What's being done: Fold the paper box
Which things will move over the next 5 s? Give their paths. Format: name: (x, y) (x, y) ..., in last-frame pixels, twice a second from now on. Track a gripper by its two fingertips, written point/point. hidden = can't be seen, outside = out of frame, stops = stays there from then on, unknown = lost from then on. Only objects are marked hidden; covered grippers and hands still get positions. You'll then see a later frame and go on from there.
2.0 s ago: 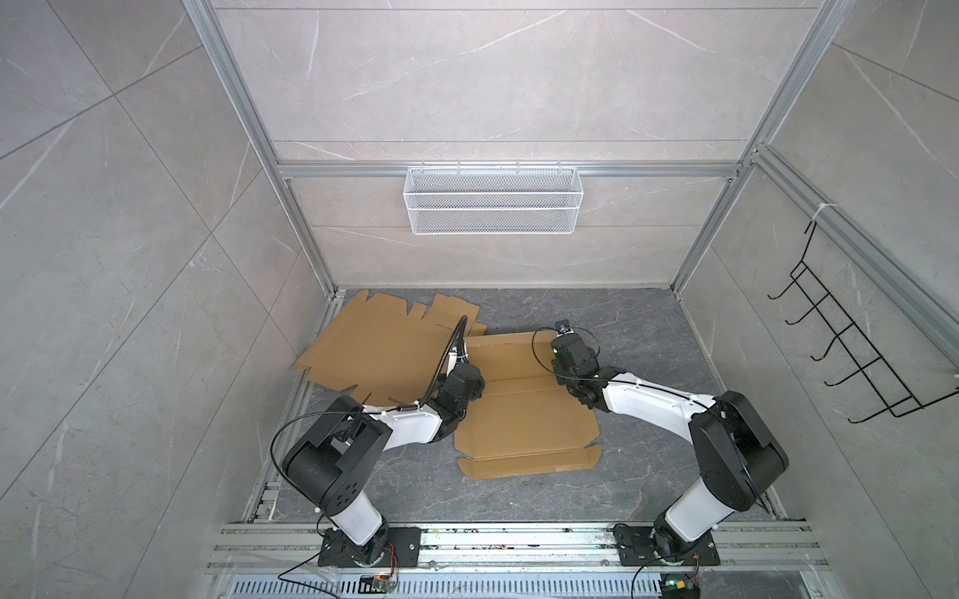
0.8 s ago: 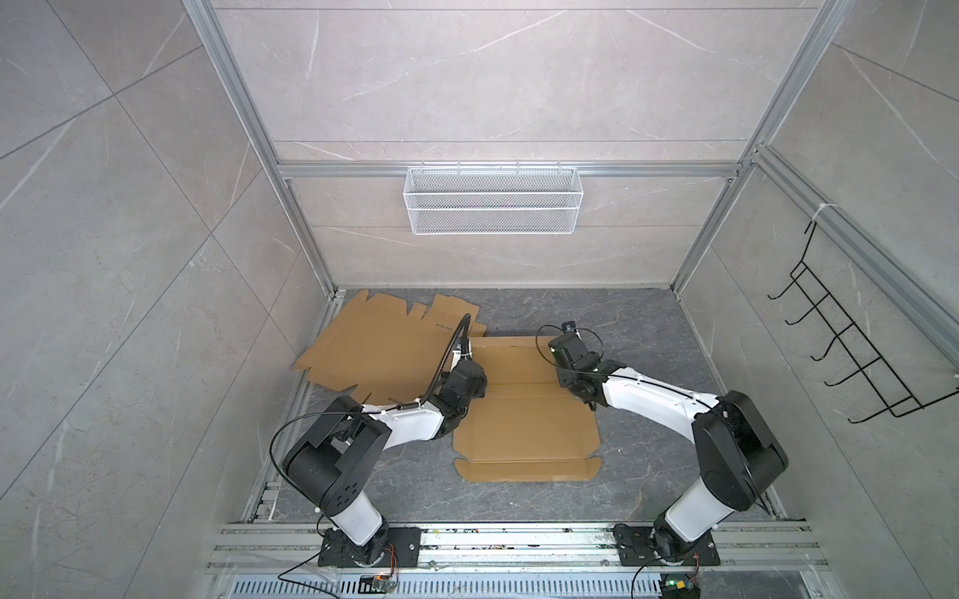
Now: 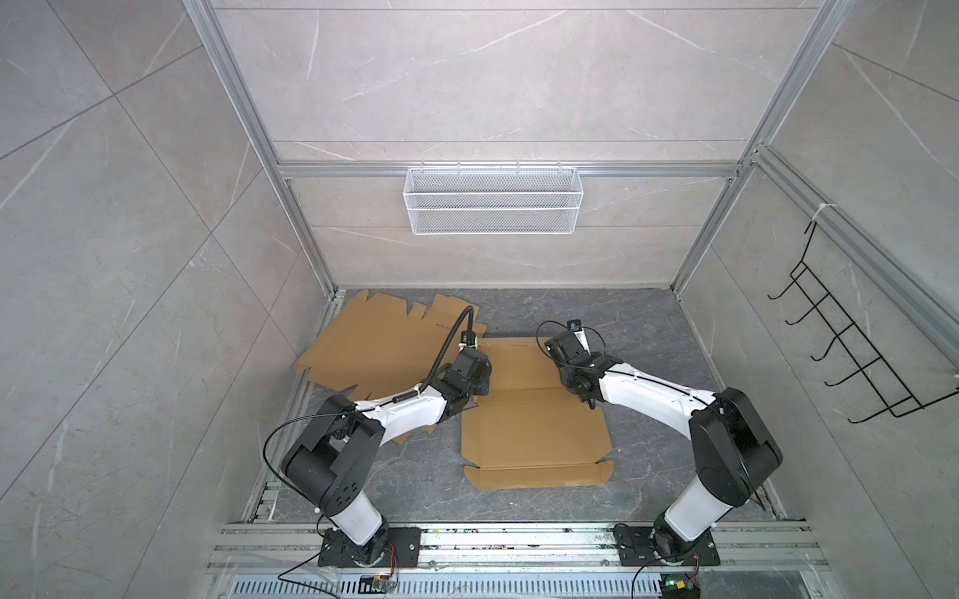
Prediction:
brown cardboard box: (532, 413) (533, 413) (532, 420) (527, 427) (516, 426) (524, 416) (527, 413) (535, 405) (548, 400) stops
left gripper: (477, 373)/(484, 373) (477, 373)/(484, 373) (480, 375)/(488, 375) (482, 379)/(491, 381) (479, 378)/(488, 381) (485, 376)/(494, 378) (493, 364)/(502, 365) (486, 342)/(494, 340) (472, 328)/(479, 322) (458, 325)/(463, 316) (435, 334)/(439, 323)
right gripper: (562, 374)/(569, 374) (552, 377)/(559, 376) (568, 375)/(575, 375) (574, 372)/(576, 379) (568, 377)/(571, 388) (545, 375)/(548, 385) (537, 377)/(540, 385) (555, 379)/(558, 387) (577, 397)/(581, 404) (576, 376)/(580, 385) (553, 352)/(560, 363)

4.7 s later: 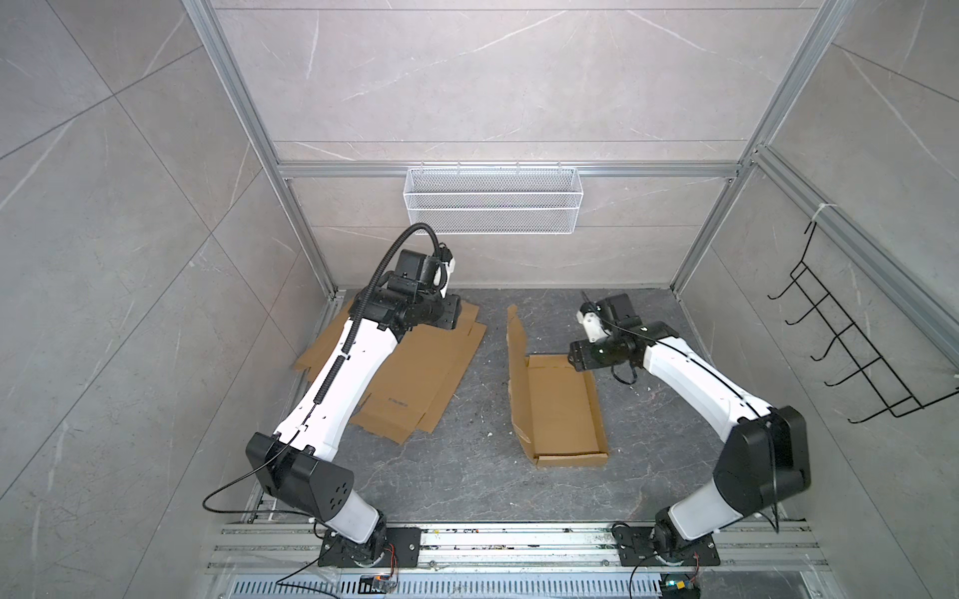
brown cardboard box: (554, 400) (554, 400) (553, 400) (529, 391) (532, 390) (532, 391) (530, 391) stops
left gripper: (453, 325)/(457, 314) (424, 340)/(427, 328) (424, 343)/(427, 332) (424, 343)/(427, 332) (427, 342)/(430, 331) (433, 358)/(438, 346) (440, 388)/(446, 376) (450, 387)/(456, 377) (460, 386)/(466, 377) (460, 383)/(468, 374) (464, 372)/(471, 363)
right gripper: (569, 355)/(574, 365) (542, 350)/(551, 361) (536, 359)/(545, 368) (557, 367)/(563, 374) (576, 390)/(579, 397) (580, 383)/(584, 391) (589, 352)/(595, 362) (583, 350)/(589, 359) stops

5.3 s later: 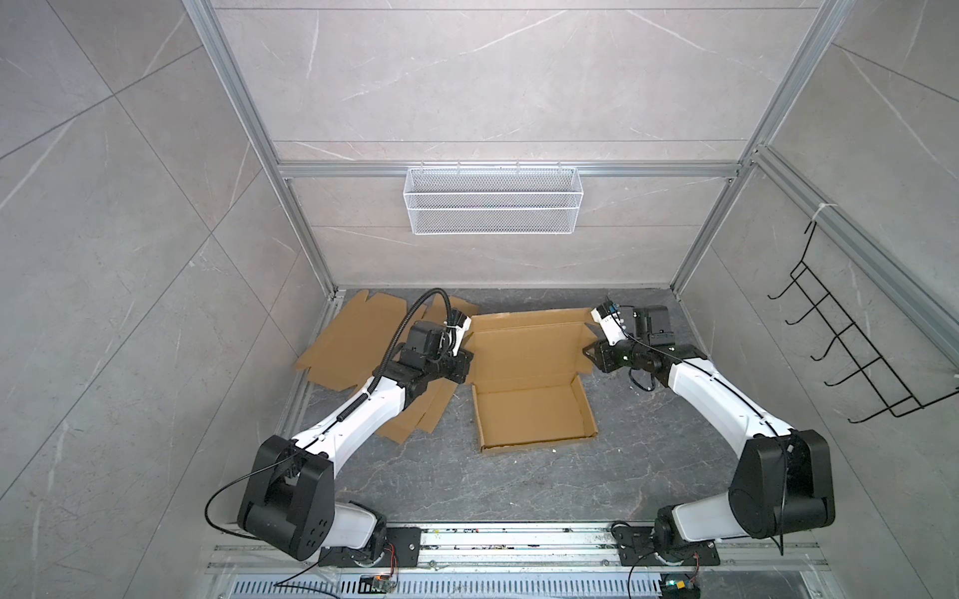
brown cardboard box: (530, 379) (532, 374) (533, 371) (542, 369) (550, 366) (557, 365) (563, 368) (565, 367) (555, 350) (550, 351) (550, 359)
left gripper: (468, 364)/(474, 355) (470, 358)/(477, 349) (474, 353)/(479, 344) (483, 352)/(489, 347) (492, 351)/(499, 349) (500, 351)/(508, 351) (508, 356)/(515, 356) (511, 356)/(520, 356) (504, 337)/(512, 338) (497, 341)/(505, 343) (495, 349)/(503, 351)
right gripper: (583, 349)/(587, 356) (584, 338)/(589, 346) (590, 340)/(595, 347) (595, 348)/(601, 354) (600, 357)/(607, 361) (605, 365)/(612, 368) (608, 371)/(616, 374) (607, 370)/(614, 373) (594, 353)/(602, 356) (587, 354)/(596, 357) (587, 365)/(596, 368)

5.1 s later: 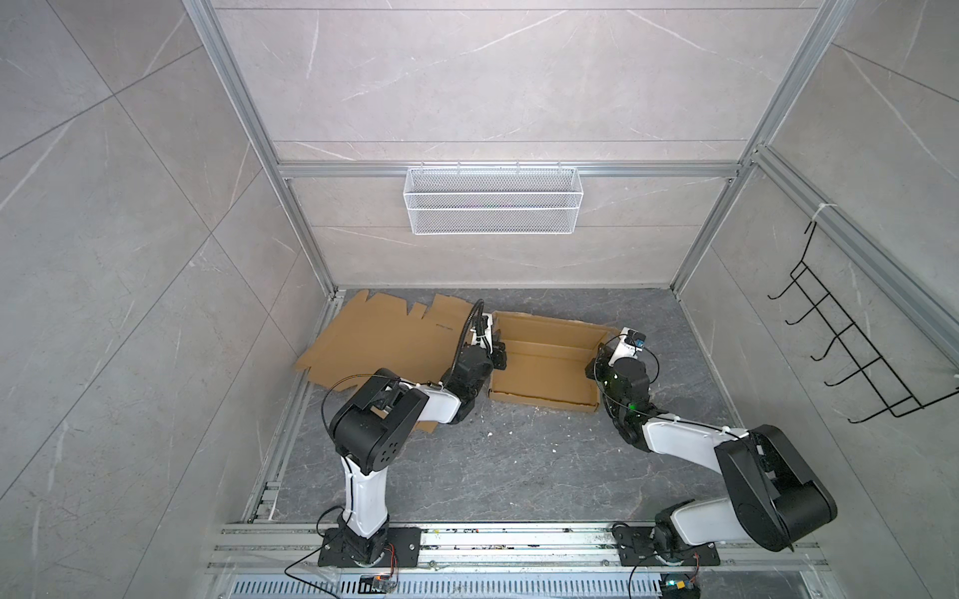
brown cardboard box: (550, 361) (551, 368) (552, 375) (553, 382) (552, 383) (550, 384) (550, 389) (550, 396) (548, 399) stops
left gripper: (494, 350)/(503, 352) (495, 359)/(504, 360) (497, 367)/(505, 369) (498, 376)/(506, 377) (497, 376)/(506, 378) (496, 377)/(505, 379) (492, 385)/(500, 387) (484, 399)/(492, 402) (460, 384)/(468, 388) (447, 352)/(456, 356) (475, 353)/(480, 351)
right gripper: (587, 367)/(596, 370) (591, 372)/(599, 381) (594, 378)/(601, 392) (598, 383)/(604, 403) (581, 375)/(591, 392) (564, 366)/(579, 380) (555, 370)/(571, 384) (550, 384)/(567, 396) (545, 399)/(561, 411) (536, 416)/(554, 428) (531, 427)/(548, 439)

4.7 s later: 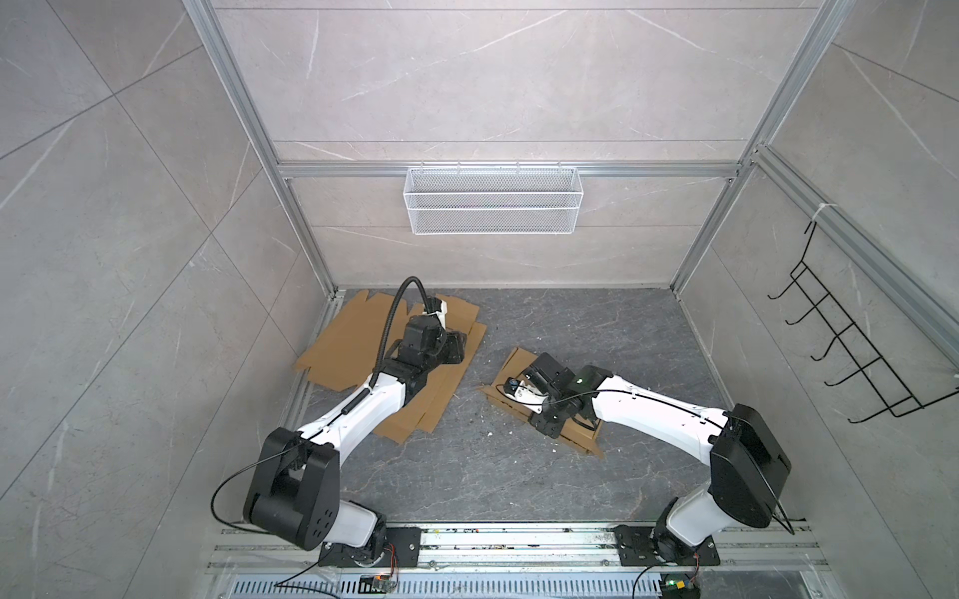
left gripper: (454, 340)/(463, 344) (489, 361)/(491, 355) (493, 364)/(494, 358) (489, 364)/(491, 358) (462, 359)/(466, 347) (506, 373)/(509, 367) (506, 380)/(509, 375) (497, 392)/(499, 386) (489, 396)/(490, 390) (488, 392)/(490, 386) (486, 389)/(489, 383)
right gripper: (532, 424)/(550, 436) (530, 430)/(547, 442) (560, 392)/(568, 416) (592, 404)/(595, 418) (601, 410)/(610, 422) (592, 412)/(610, 431) (590, 415)/(608, 432) (587, 406)/(604, 422) (585, 389)/(603, 403) (583, 398)/(600, 410) (579, 402)/(598, 417)

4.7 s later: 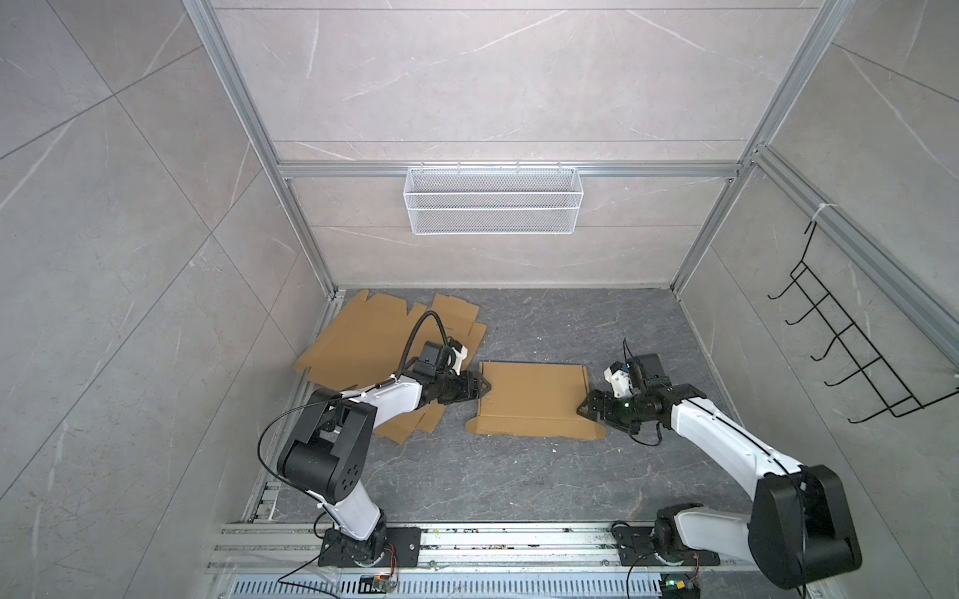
left gripper: (489, 391)/(491, 385) (484, 387)/(487, 381) (481, 384)/(483, 379) (479, 383)/(482, 379) (479, 382)/(482, 378) (478, 381)/(481, 376) (489, 393)/(497, 384) (506, 412)/(518, 399) (518, 425)/(526, 412) (524, 425)/(533, 411) (527, 424)/(536, 409)
right gripper: (578, 409)/(596, 421) (580, 396)/(600, 414) (577, 390)/(598, 412) (567, 392)/(590, 416) (558, 392)/(587, 415) stops

